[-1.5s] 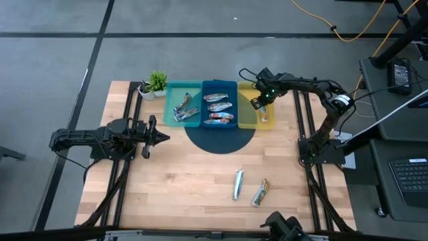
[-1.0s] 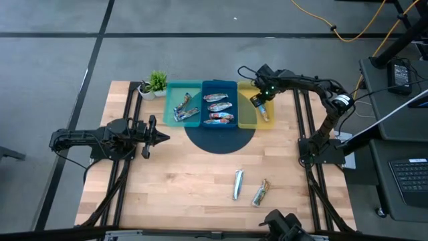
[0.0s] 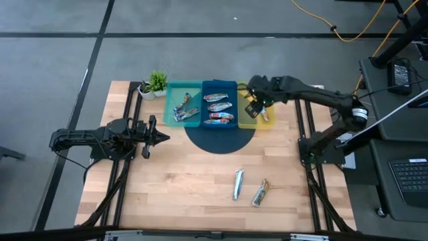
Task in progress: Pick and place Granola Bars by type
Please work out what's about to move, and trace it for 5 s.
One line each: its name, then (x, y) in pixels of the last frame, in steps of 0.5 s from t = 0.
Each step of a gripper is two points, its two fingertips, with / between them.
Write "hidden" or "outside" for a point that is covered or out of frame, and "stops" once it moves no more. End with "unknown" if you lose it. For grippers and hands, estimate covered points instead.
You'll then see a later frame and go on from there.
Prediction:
brown and silver granola bar: (261, 193) (261, 193) (261, 193) (261, 193) hidden hidden hidden hidden hidden (261, 143) (255, 118)
robot's right gripper: (254, 106)/(260, 100) (261, 137)/(268, 133) (265, 171)/(274, 169) (260, 181)/(269, 179) (256, 190)/(271, 189) (250, 195)/(264, 195) (253, 195)/(261, 195) (258, 196)/(263, 195) (261, 177)/(265, 176) (257, 152)/(261, 149) (253, 119)/(255, 115)

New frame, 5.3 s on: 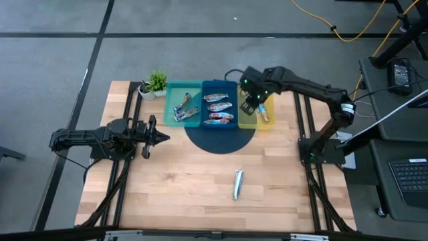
robot's right gripper: (250, 105)/(252, 102) (252, 97)/(254, 95) (248, 96)/(250, 94) (246, 100)/(248, 98) (245, 101)/(248, 98) (244, 97)/(250, 92) (242, 110)/(246, 103) (245, 158)/(246, 148) (236, 167)/(244, 161) (233, 173)/(242, 170) (232, 177)/(244, 174)

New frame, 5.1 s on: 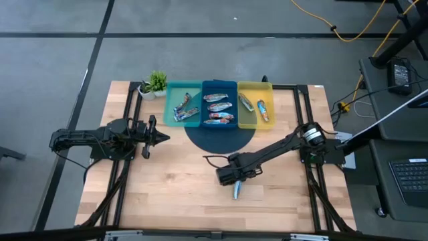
silver and light blue granola bar: (238, 184) (243, 179) (248, 175) (253, 165) (263, 135) (266, 114) (261, 106) (257, 104) stops
robot's right gripper: (233, 179)/(245, 176) (235, 182)/(243, 179) (244, 175)/(245, 174) (253, 161)/(254, 161) (263, 133)/(264, 132) (267, 100)/(267, 100) (255, 92)/(255, 92) (252, 100)/(253, 99) (251, 97)/(255, 93) (228, 98)/(228, 96) (254, 135)/(254, 135)

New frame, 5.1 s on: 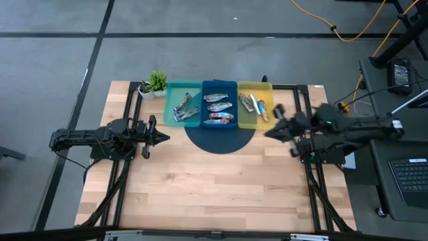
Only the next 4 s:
robot's right gripper: (263, 135)/(263, 135) (290, 147)/(290, 147) (272, 147)/(272, 147) (268, 143)/(268, 143) stops

